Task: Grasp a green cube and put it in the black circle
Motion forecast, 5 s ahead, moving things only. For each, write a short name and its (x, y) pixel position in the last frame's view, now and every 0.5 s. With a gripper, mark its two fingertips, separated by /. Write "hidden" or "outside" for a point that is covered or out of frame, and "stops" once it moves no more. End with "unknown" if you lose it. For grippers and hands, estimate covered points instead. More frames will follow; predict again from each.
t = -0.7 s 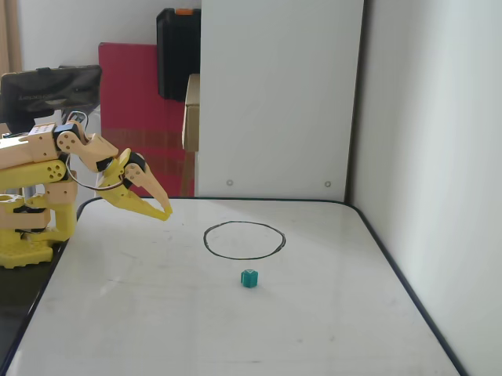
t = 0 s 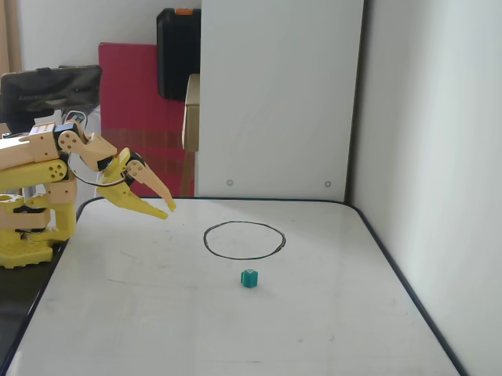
small green cube: (249, 279) (249, 279) (249, 279) (249, 279) (249, 279) (249, 279) (249, 279) (249, 279) (255, 230) (253, 198) (243, 214)
gripper: (168, 218)/(171, 215) (169, 184)/(169, 183) (226, 165)/(228, 163) (250, 226)/(258, 222) (243, 259)/(253, 253) (240, 266)/(252, 259) (245, 279)/(258, 271) (247, 285)/(254, 281) (253, 260)/(258, 257) (254, 189)/(257, 186) (243, 218)/(246, 216)

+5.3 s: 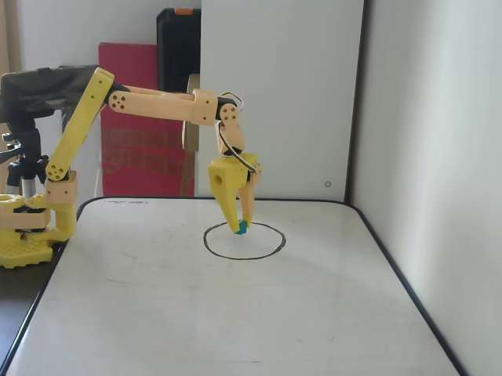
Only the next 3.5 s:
gripper: (240, 229)/(244, 227) (241, 233)/(245, 231) (241, 234)/(248, 230) (236, 149)/(237, 149) (175, 158)/(175, 158) (171, 204)/(171, 204) (169, 219)/(169, 219) (168, 220)/(168, 220)

